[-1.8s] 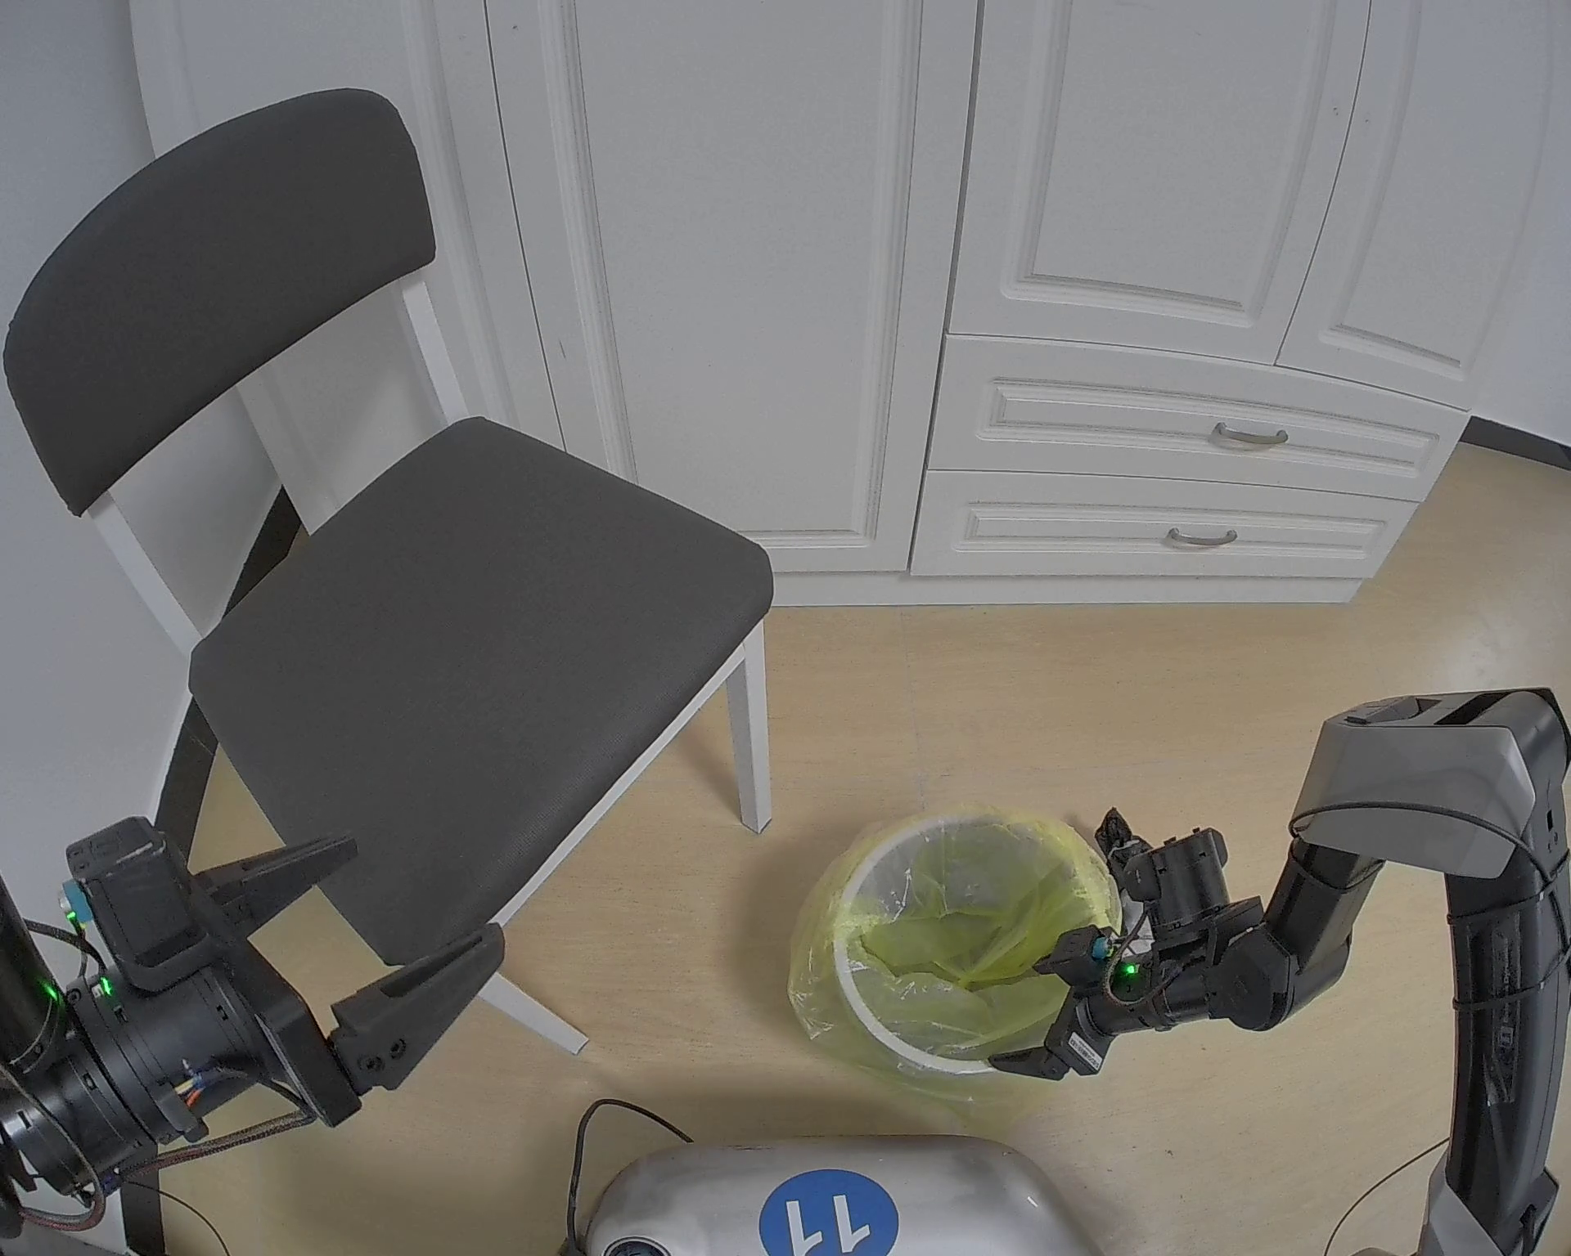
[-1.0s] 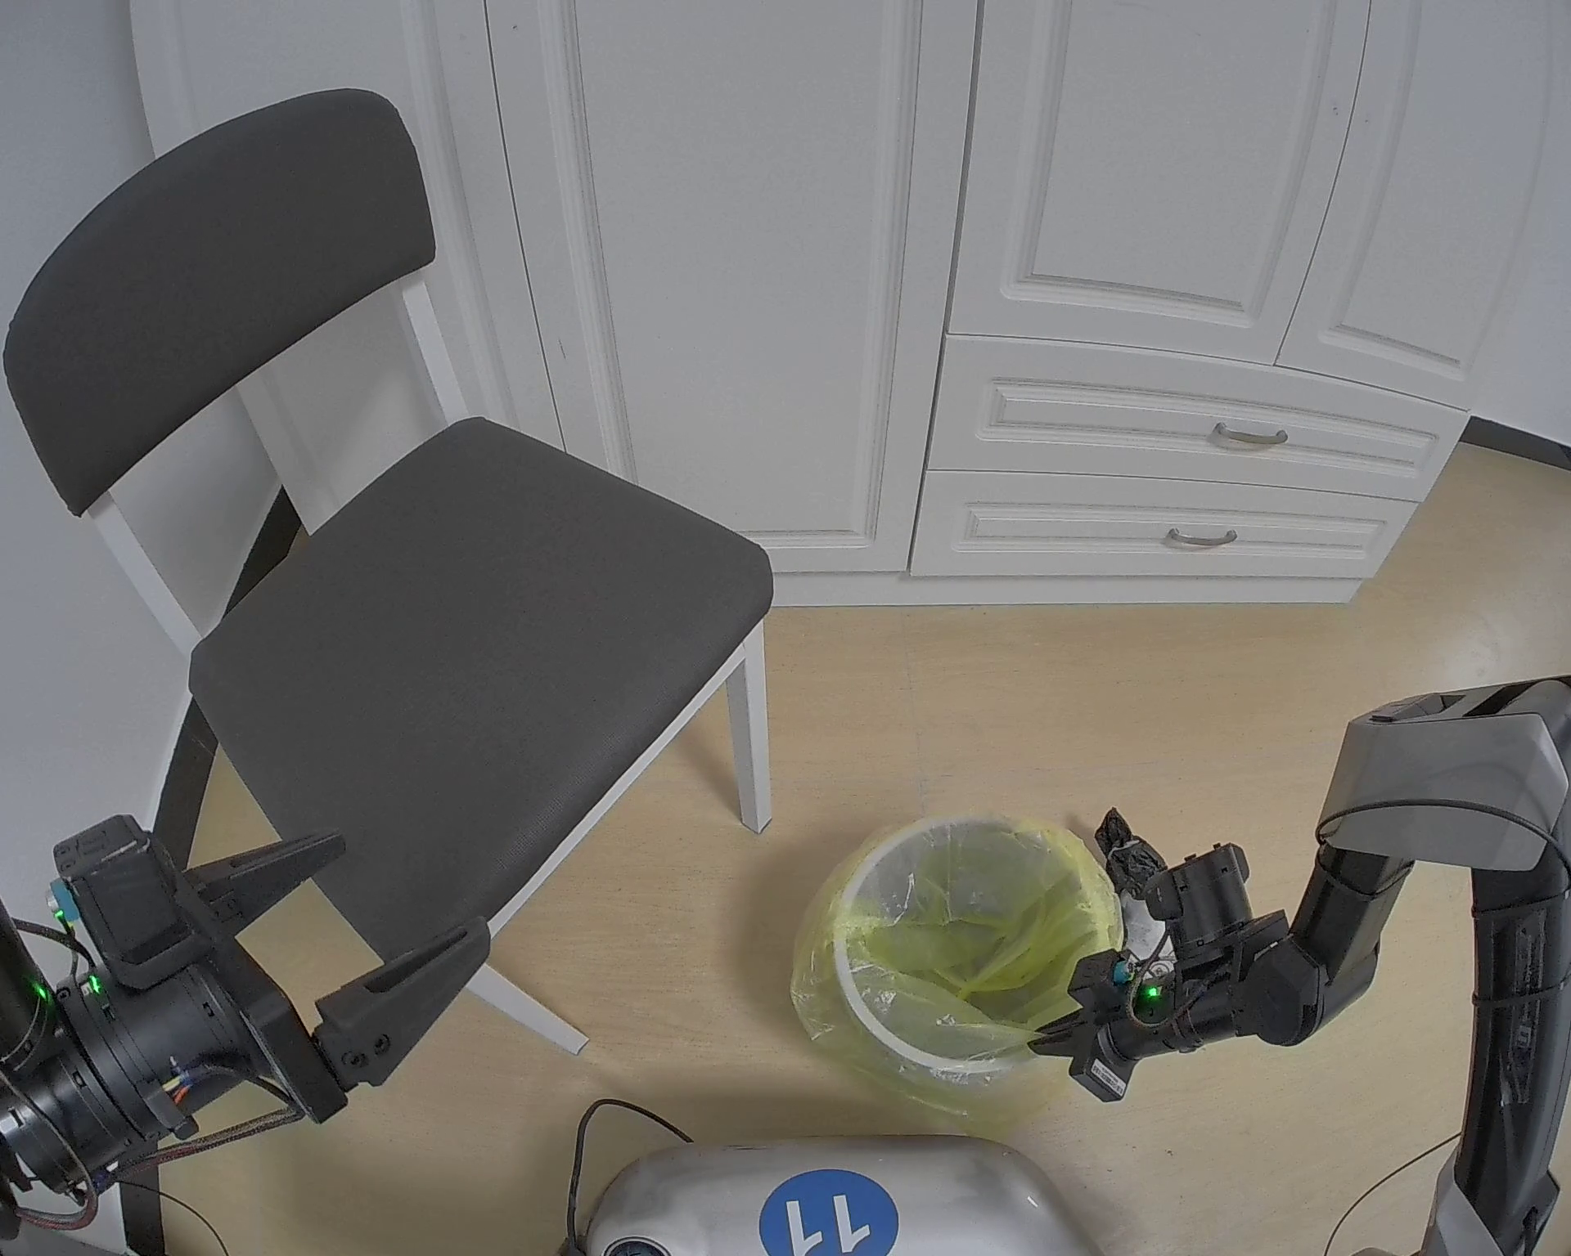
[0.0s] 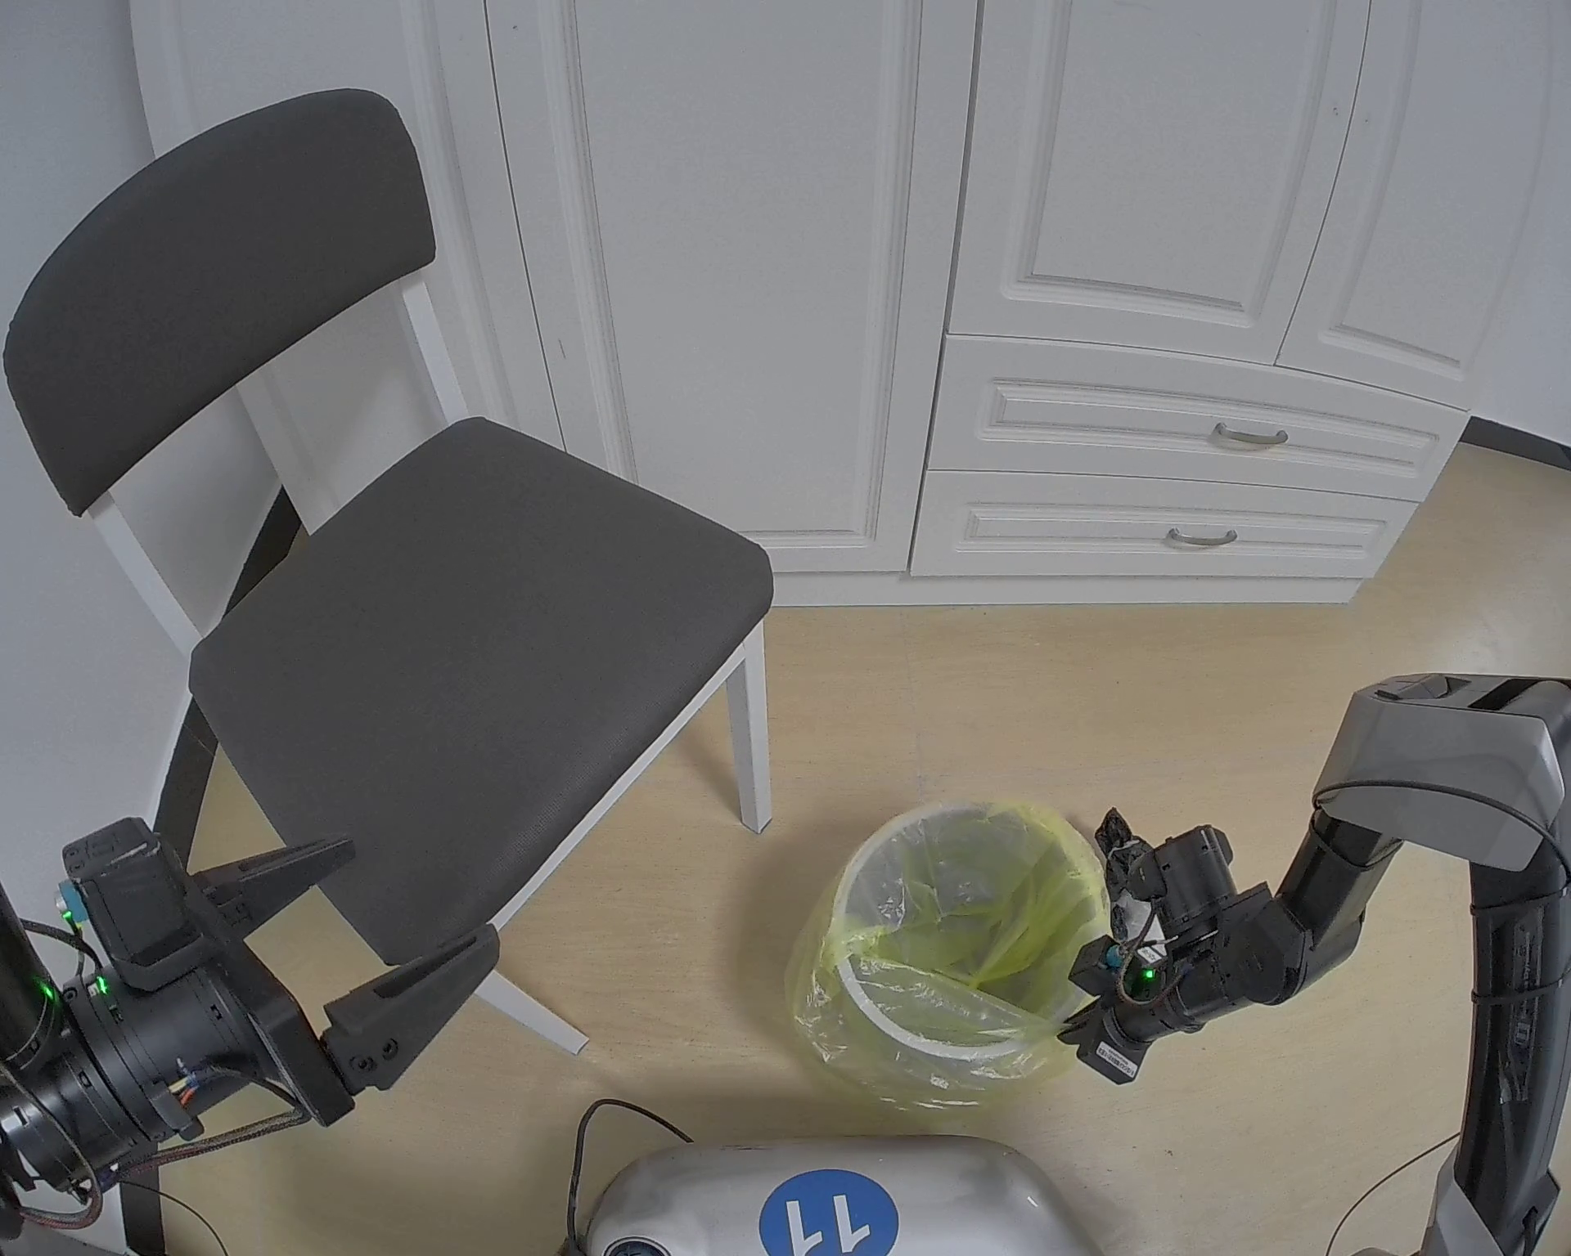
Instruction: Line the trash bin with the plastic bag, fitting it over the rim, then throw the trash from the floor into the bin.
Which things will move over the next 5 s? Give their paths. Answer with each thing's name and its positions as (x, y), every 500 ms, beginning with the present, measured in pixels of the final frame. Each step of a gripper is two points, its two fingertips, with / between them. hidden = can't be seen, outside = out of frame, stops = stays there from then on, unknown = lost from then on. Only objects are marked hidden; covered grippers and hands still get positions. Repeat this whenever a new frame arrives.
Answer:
white trash bin: (957, 937) (957, 927) (956, 918) (955, 908) stops
yellow plastic bag: (950, 954) (952, 944) (953, 933) (955, 922) stops
robot's left gripper: (353, 856)/(490, 944) (342, 842)/(478, 927) (341, 846)/(477, 932) (338, 838)/(473, 925) (336, 834)/(471, 921) (322, 826)/(454, 915) (302, 812)/(431, 907) (305, 815)/(435, 910) (312, 820)/(444, 914) stops
robot's right gripper: (1063, 1036)/(1066, 1032) (1095, 953)/(1098, 949) (1073, 1005)/(1075, 1001) (1070, 974)/(1073, 970) (1052, 980)/(1076, 947) (1057, 1002)/(1111, 922) (1124, 953)/(1176, 867) (1168, 889)/(1171, 883) (1110, 916)/(1114, 913) (1093, 911)/(1096, 908) (1096, 908)/(1099, 906)

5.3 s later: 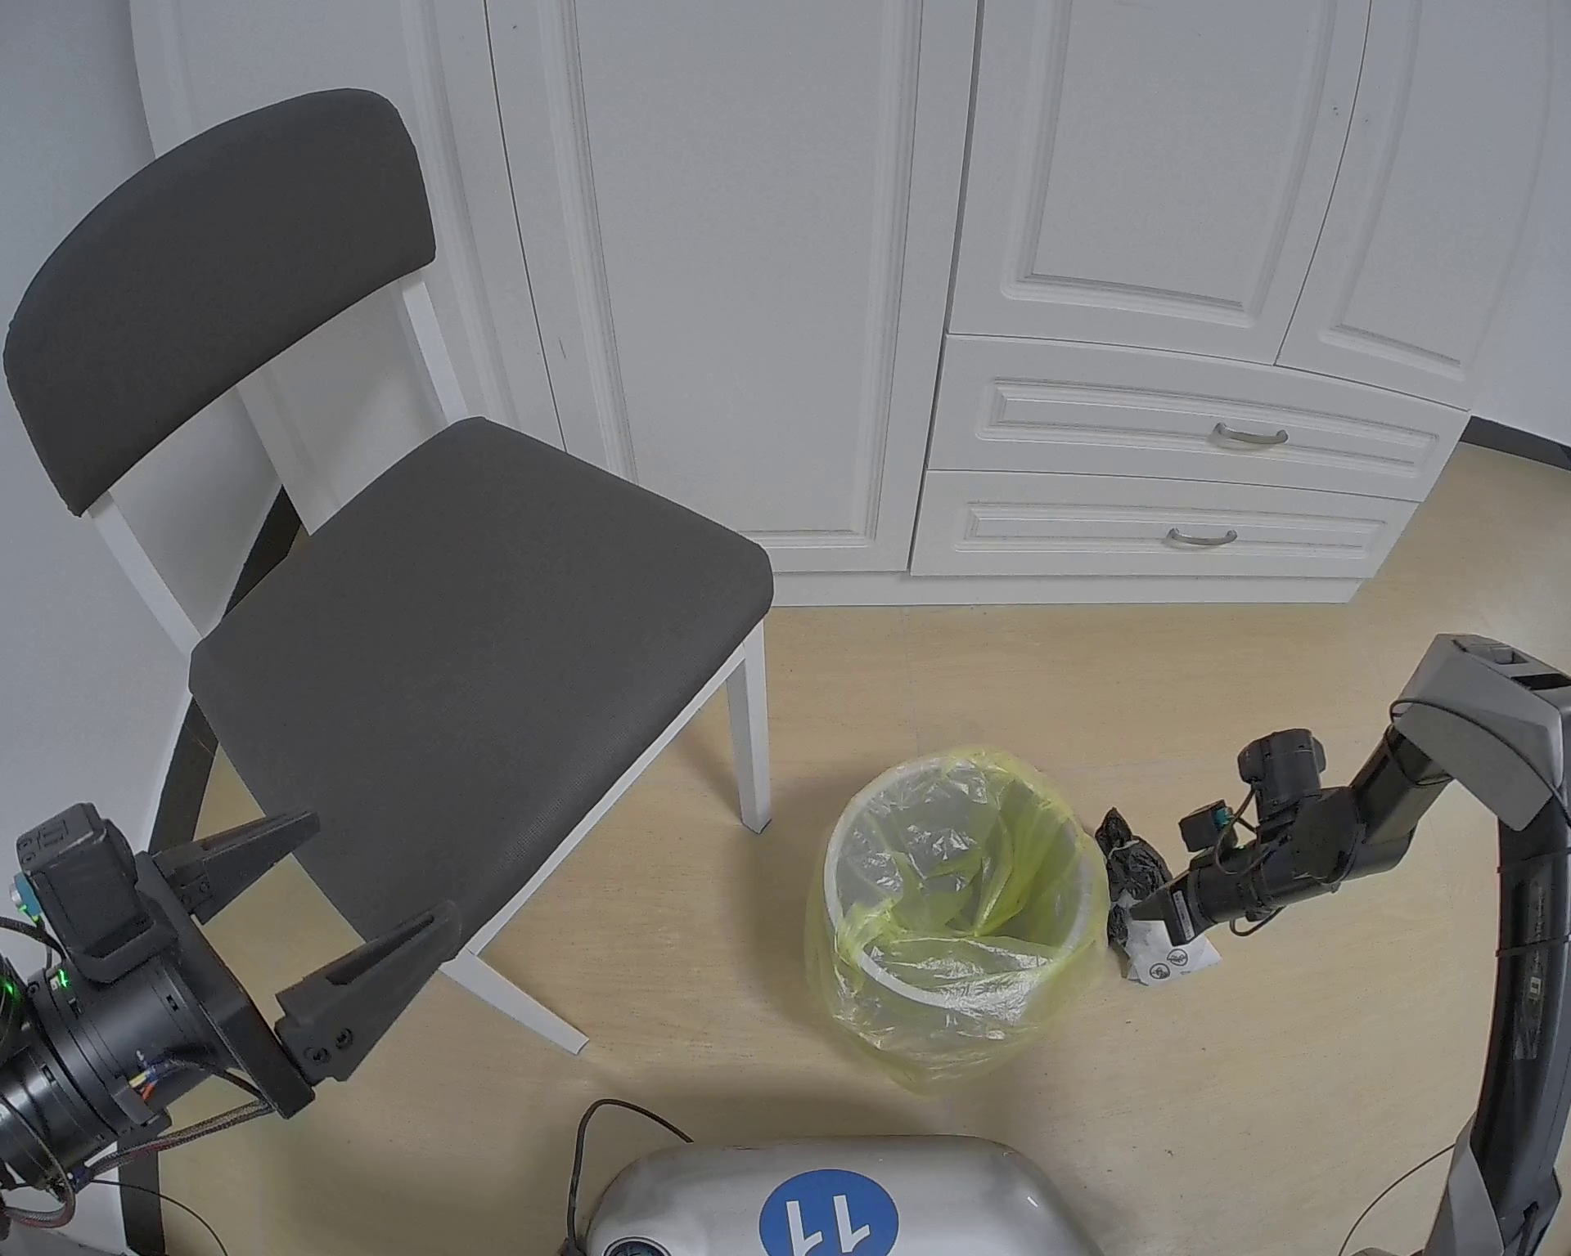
robot's left gripper: (319, 829)/(451, 923) (323, 833)/(456, 927) (328, 834)/(462, 926) (337, 833)/(473, 922) (340, 824)/(476, 908) (342, 825)/(479, 906) (339, 822)/(476, 900) (324, 804)/(459, 872) (324, 800)/(460, 866) (324, 800)/(460, 866) (330, 810)/(466, 877)
robot's right gripper: (1134, 914)/(1137, 912) (1209, 875)/(1224, 864) (1233, 848)/(1291, 801) (1261, 811)/(1325, 788) (1251, 832)/(1324, 833) (1196, 854)/(1272, 863) (1144, 817)/(1216, 821) (1117, 912)/(1187, 898) (1137, 922)/(1152, 919) (1149, 918)/(1153, 917) (1164, 895)/(1168, 895)

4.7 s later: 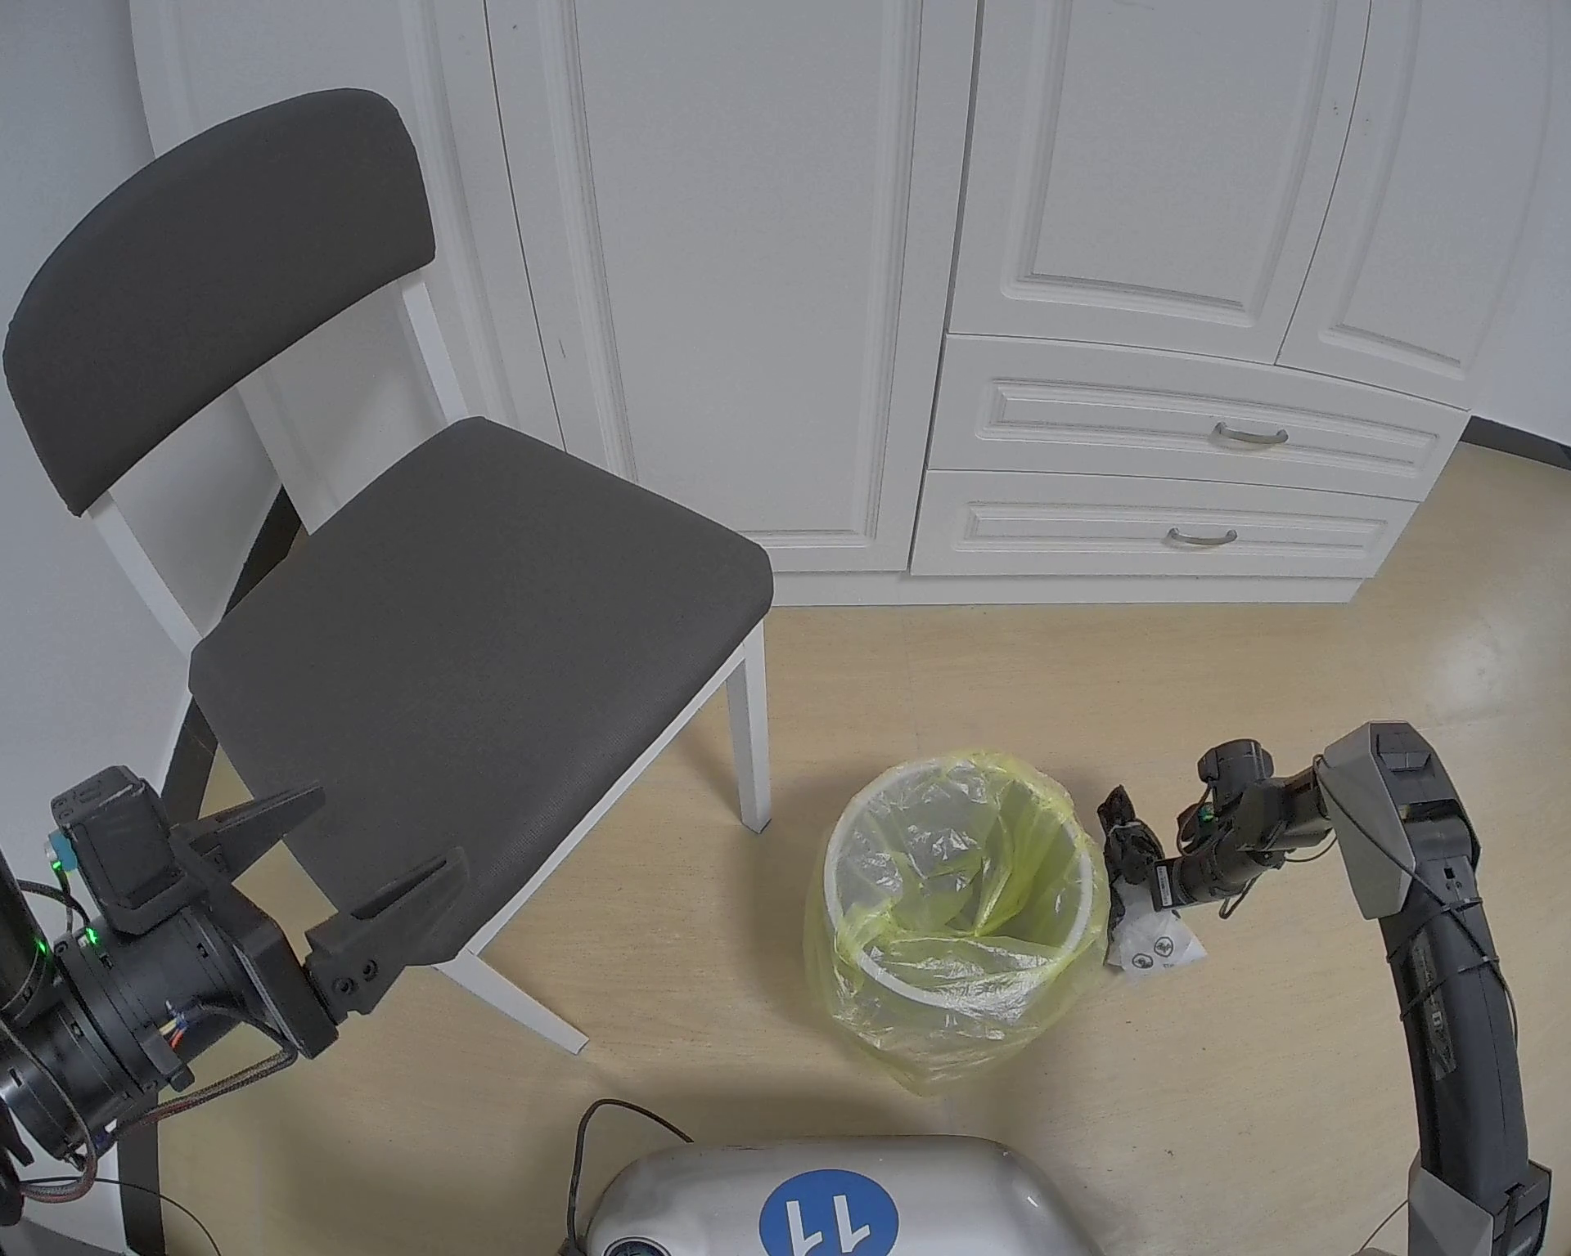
crumpled black and white trash: (1141, 888) (1154, 873) (1171, 839) (1179, 796) (1188, 753) (1095, 712) (1033, 704) (1034, 674) (1019, 696) (999, 742) (976, 794)
robot's left gripper: (324, 802)/(460, 869) (342, 821)/(479, 889) (351, 820)/(489, 888) (353, 820)/(492, 889) (351, 819)/(490, 887) stops
robot's right gripper: (1160, 903)/(1164, 902) (1173, 892)/(1177, 892) (1194, 860)/(1197, 860) (1206, 824)/(1209, 824) (1214, 777)/(1217, 777) (1124, 757)/(1128, 755) (1062, 748)/(1067, 747) (1067, 711)/(1072, 711) (1043, 750)/(1049, 751) (1026, 781)/(1031, 781) (1013, 828)/(1018, 828)

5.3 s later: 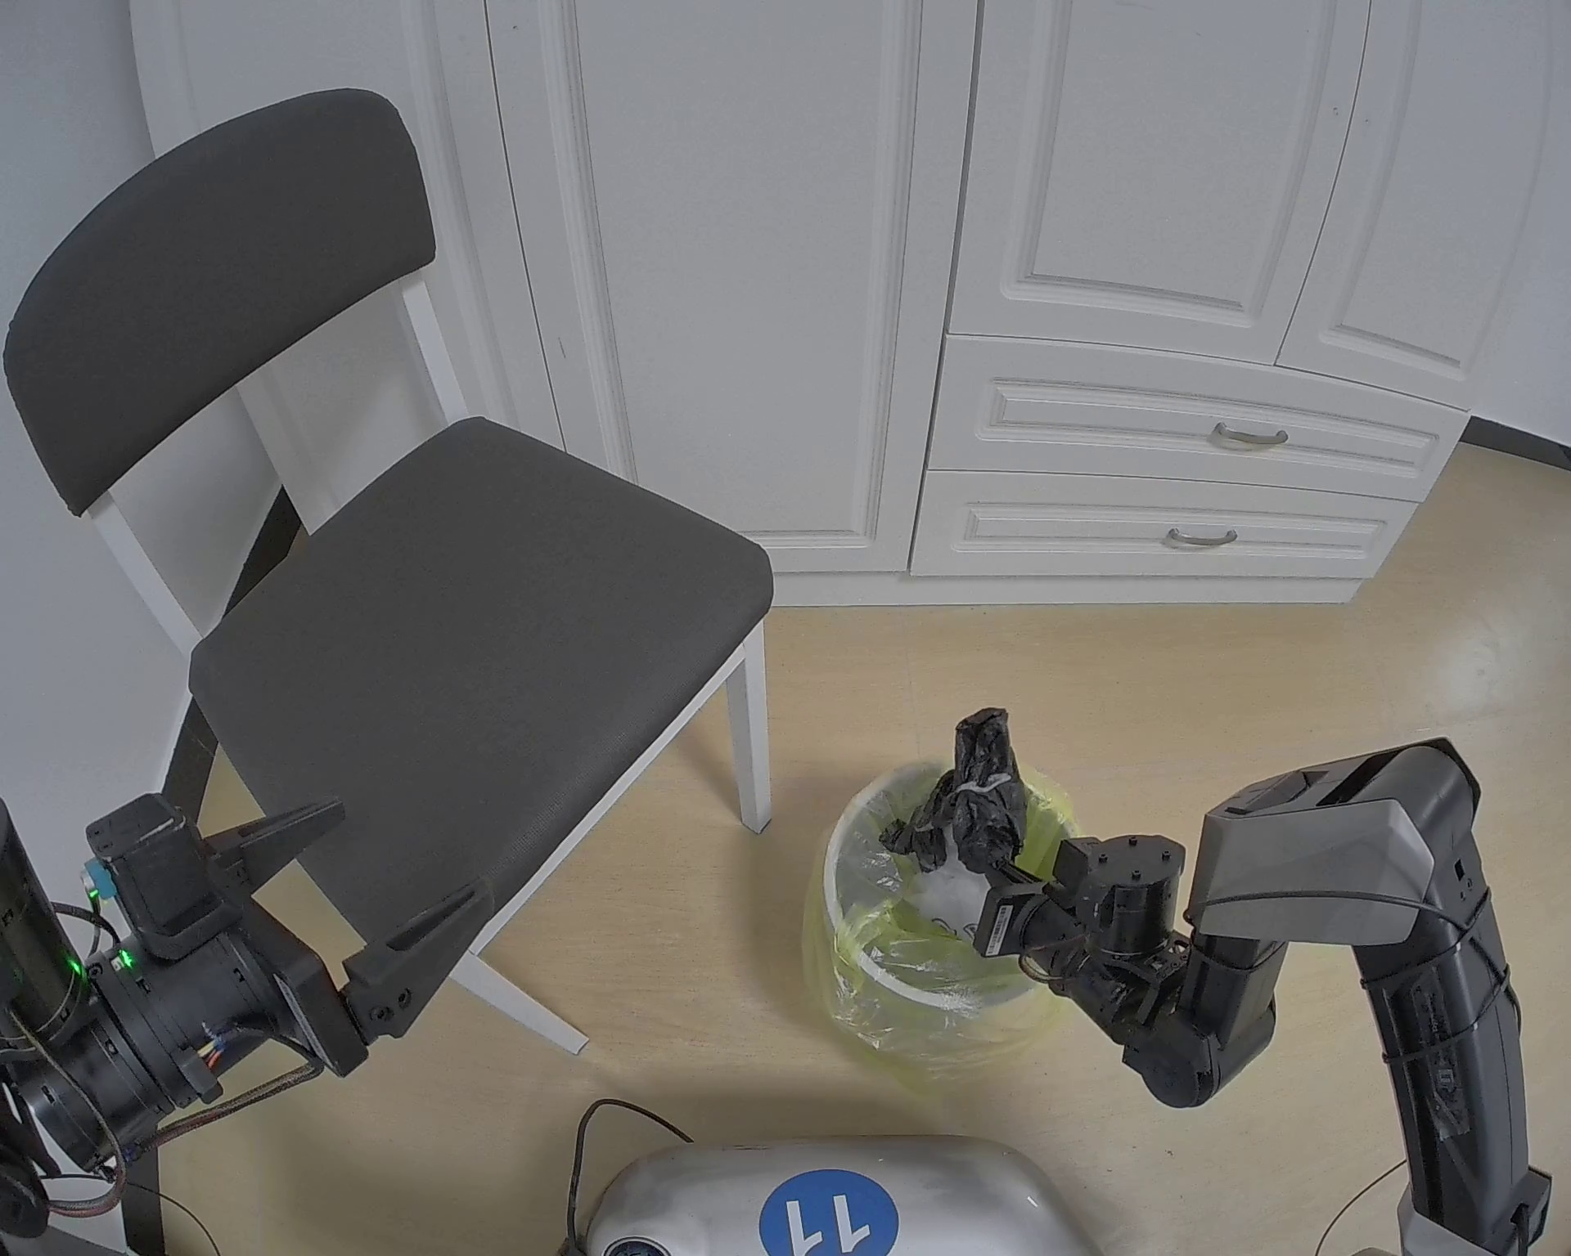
white trash bin: (950, 900) (953, 904) (959, 907) (970, 911) (989, 913) (976, 913) stops
yellow plastic bag: (955, 913) (955, 919) (961, 926) (970, 930) (986, 932) (974, 929) stops
crumpled black and white trash: (960, 827) (946, 859) (959, 869) (971, 885) (968, 899) (970, 892) (975, 885) (959, 885) (953, 912) stops
robot's right gripper: (992, 867)/(997, 866) (970, 925)/(975, 925) (1015, 874)/(1020, 873) (1001, 939)/(1006, 937) (1004, 938)/(1009, 936) (1007, 928)/(1012, 927) (1009, 917)/(1014, 916) (975, 924)/(1048, 913) (965, 928)/(1060, 913) stops

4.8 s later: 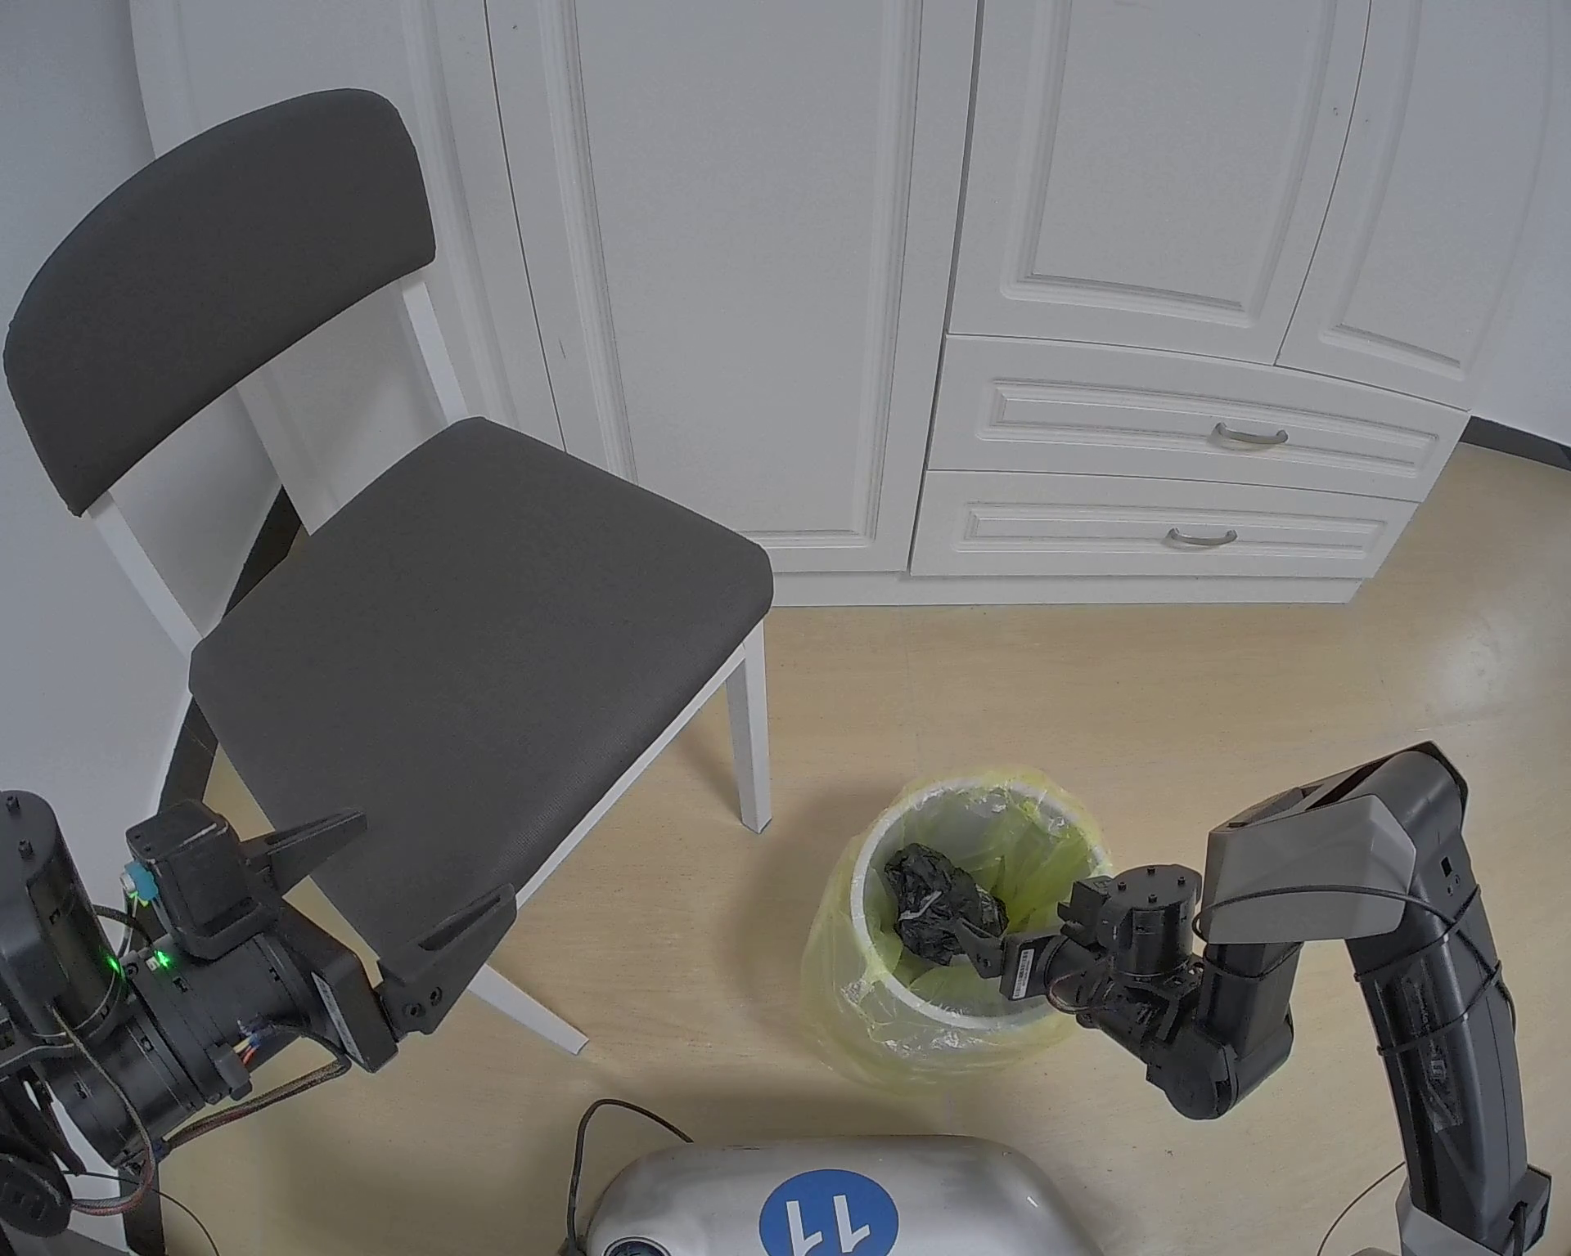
robot's left gripper: (366, 829)/(509, 904) (366, 830)/(509, 905) (271, 729)/(413, 801) (32, 543)/(153, 578) outside outside outside (19, 1023)/(132, 1072) (73, 1058)/(188, 1119) stops
robot's right gripper: (963, 925)/(1059, 908) (970, 909)/(1066, 892) (1101, 730)/(1203, 725) (1362, 531)/(1451, 550) (1540, 595)/outside outside outside outside (1508, 1022)/outside (1453, 1081)/(1550, 995) (1499, 1031)/outside

